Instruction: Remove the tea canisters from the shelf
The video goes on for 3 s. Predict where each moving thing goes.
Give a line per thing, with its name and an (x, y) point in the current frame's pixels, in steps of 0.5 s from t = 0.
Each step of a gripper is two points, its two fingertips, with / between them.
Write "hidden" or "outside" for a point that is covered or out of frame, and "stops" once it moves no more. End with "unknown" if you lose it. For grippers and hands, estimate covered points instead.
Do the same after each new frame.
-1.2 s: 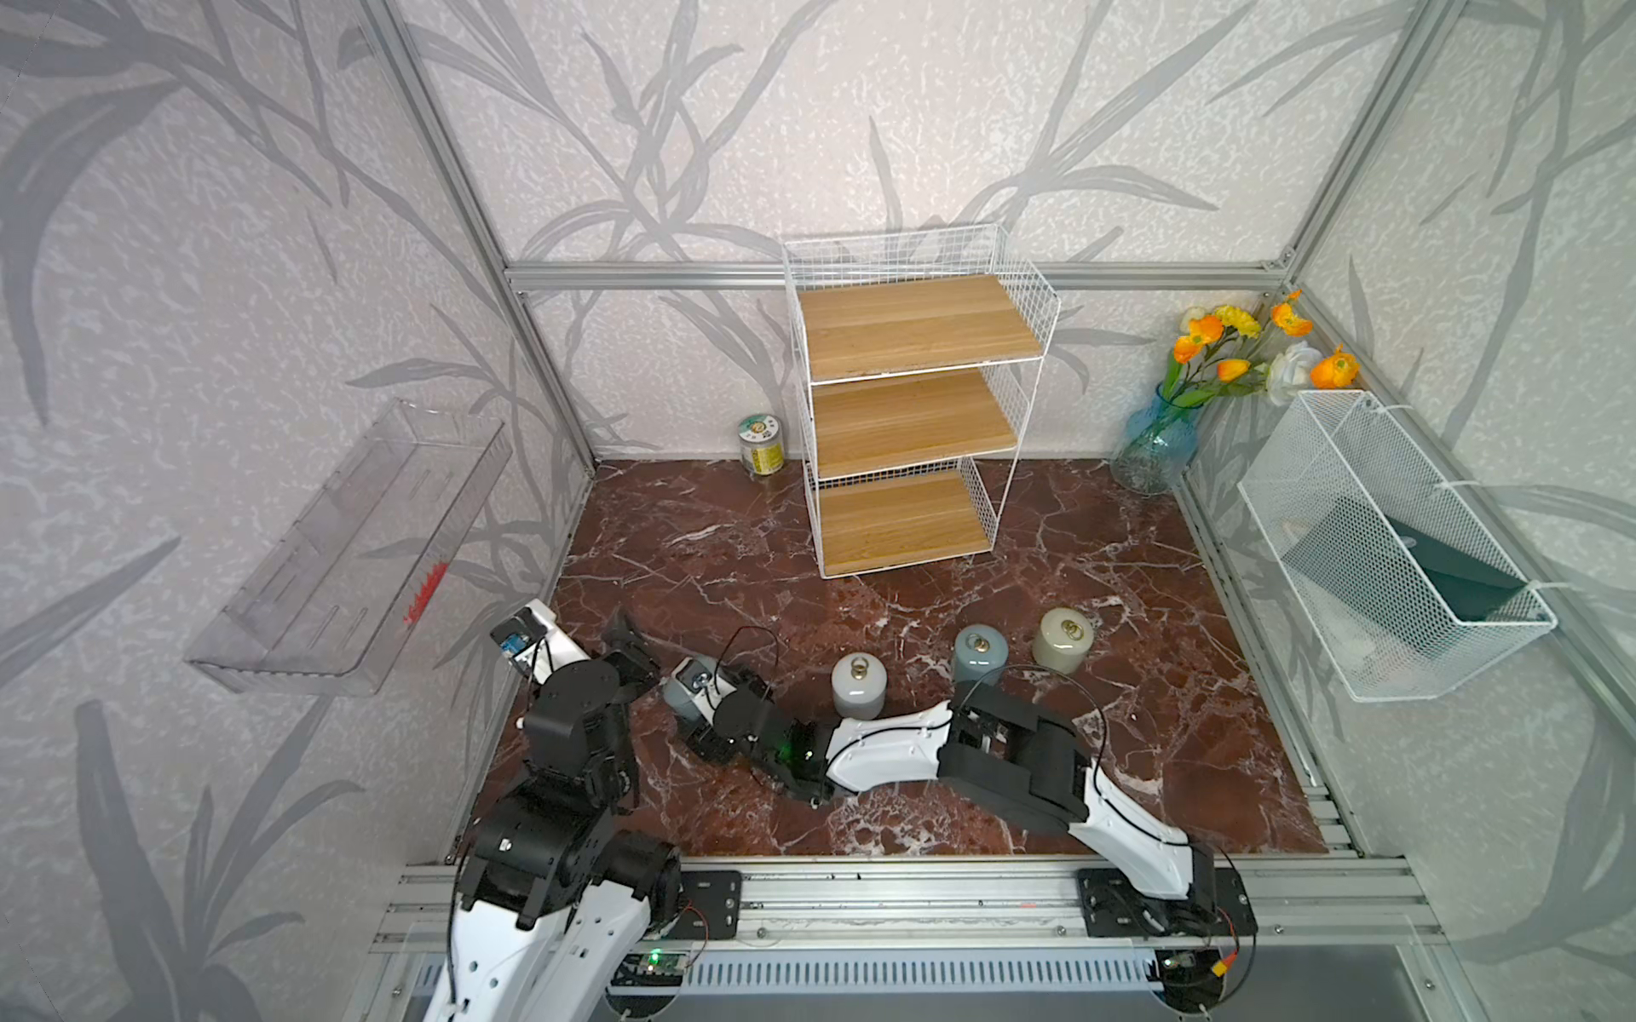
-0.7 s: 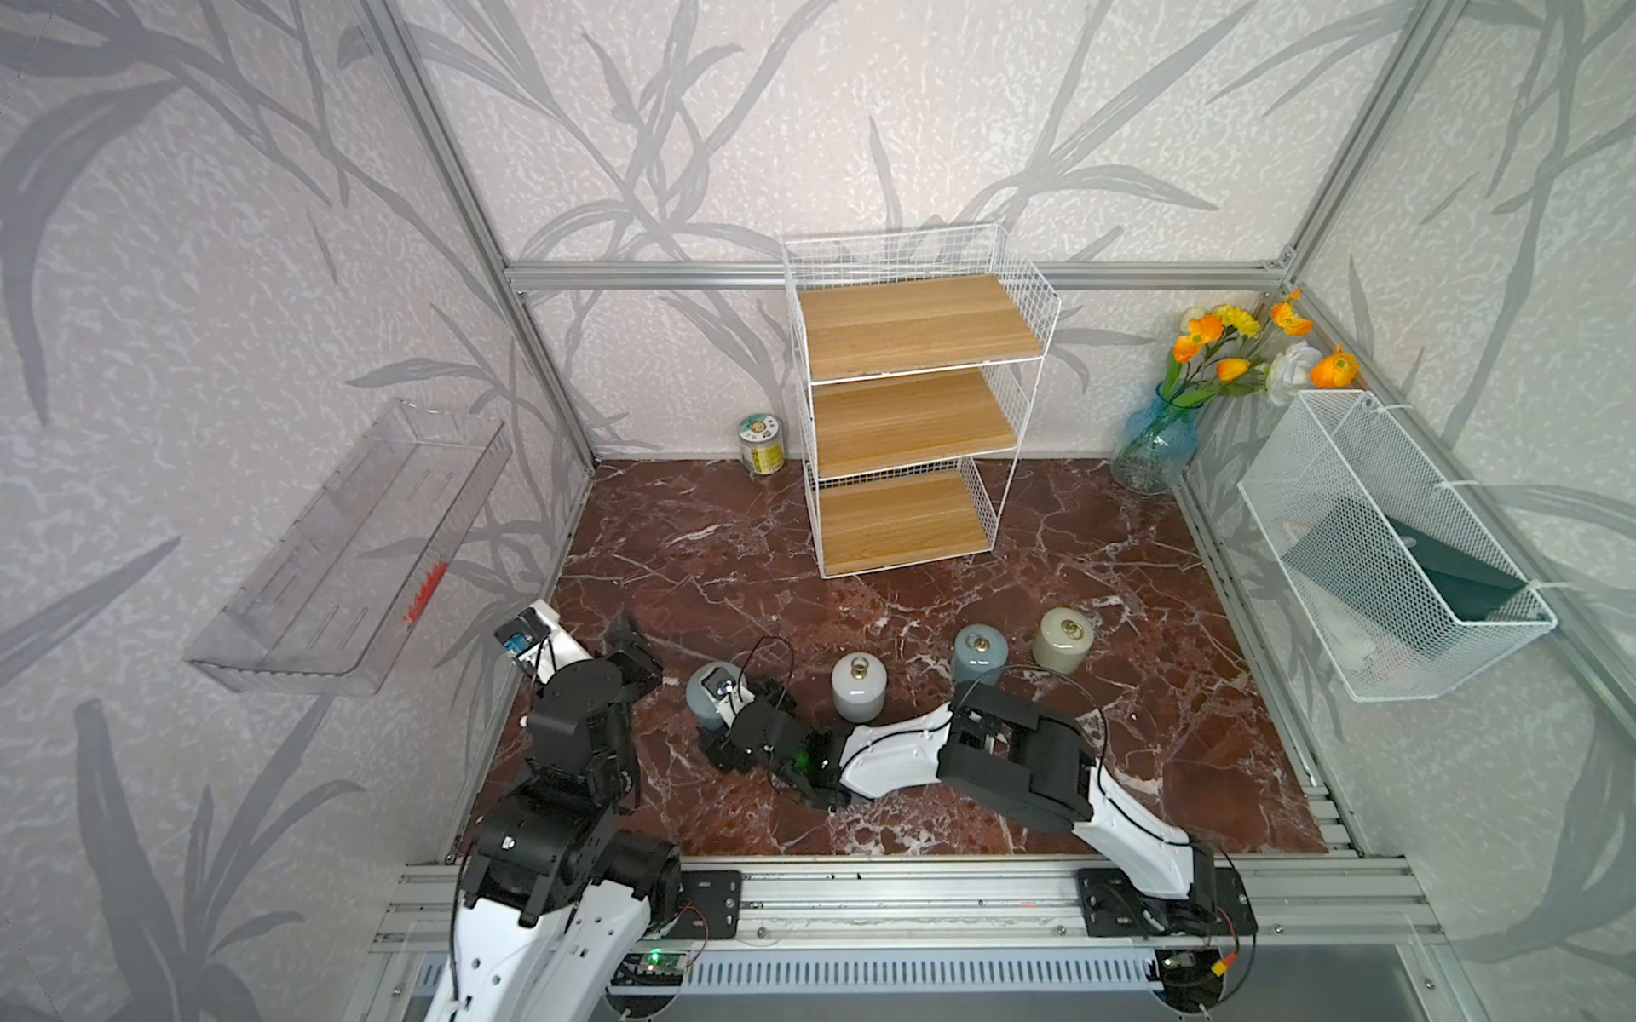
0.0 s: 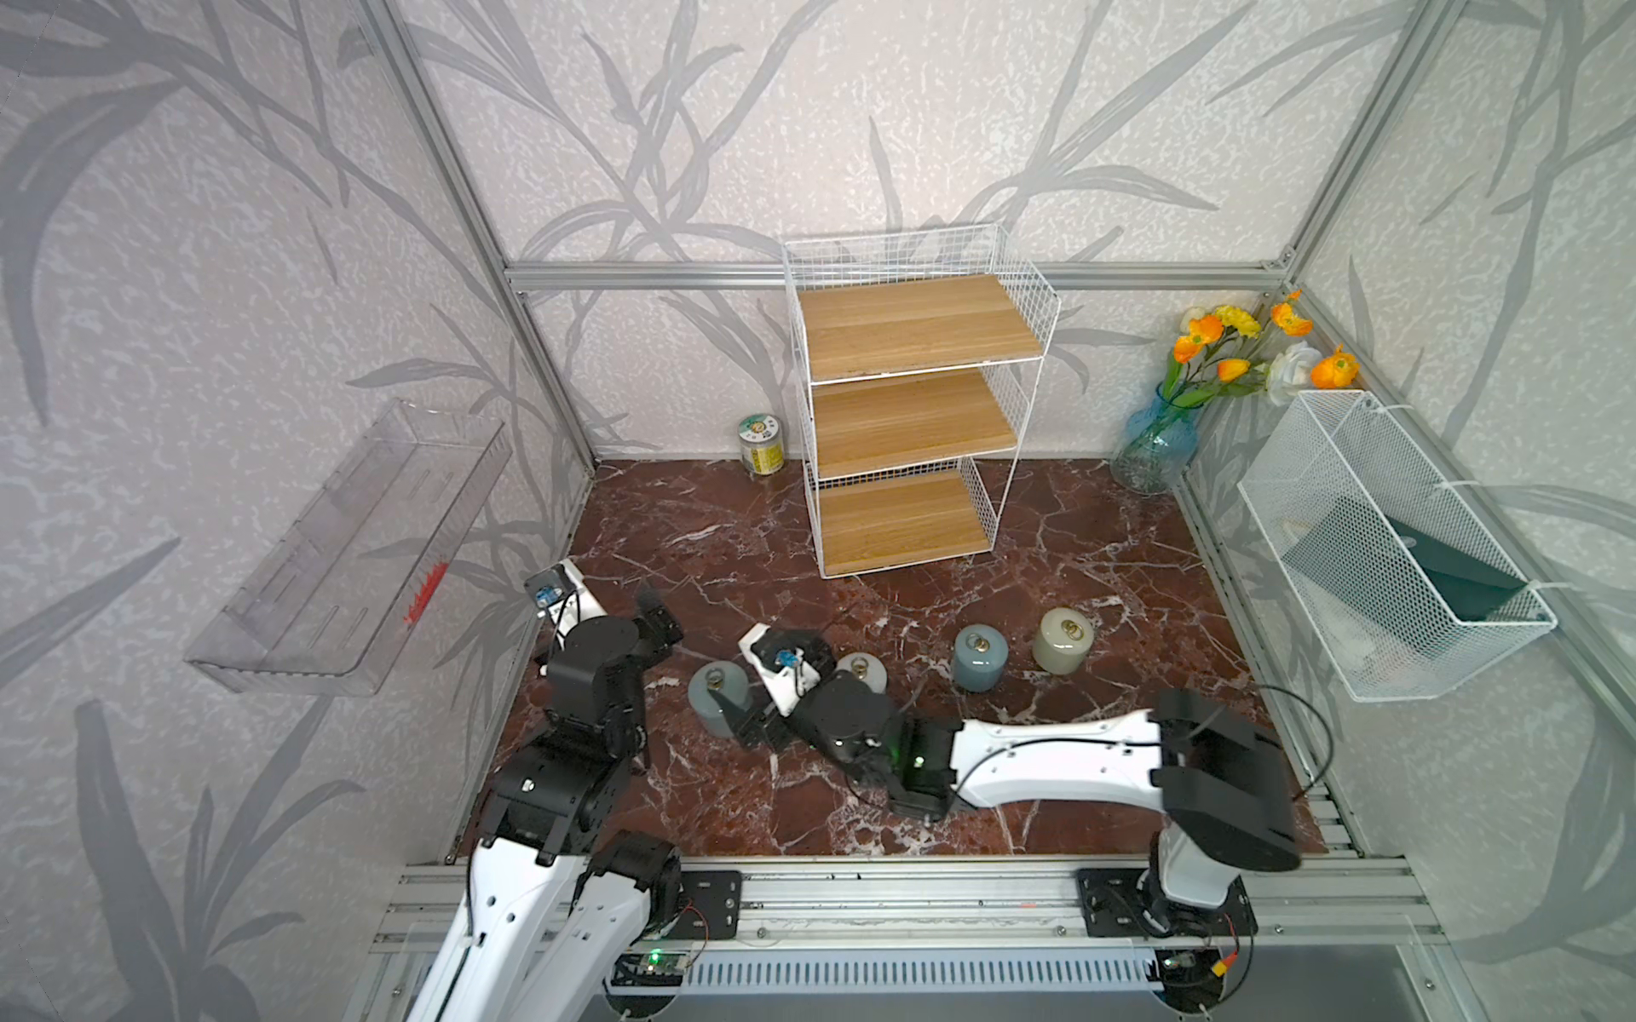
cream tea canister: (1063, 639) (1063, 639) (1063, 639) (1048, 634) (1038, 629) stops
robot's left gripper: (579, 616)/(647, 581) (611, 577)/(686, 566) (634, 597)/(700, 591) stops
robot's right gripper: (714, 690)/(771, 632) (1026, 579)/(1109, 573) (1104, 635)/(1183, 642) (1084, 617)/(1153, 617) (1067, 600)/(1135, 595) (1052, 577)/(1115, 572) (1054, 575)/(1117, 573)

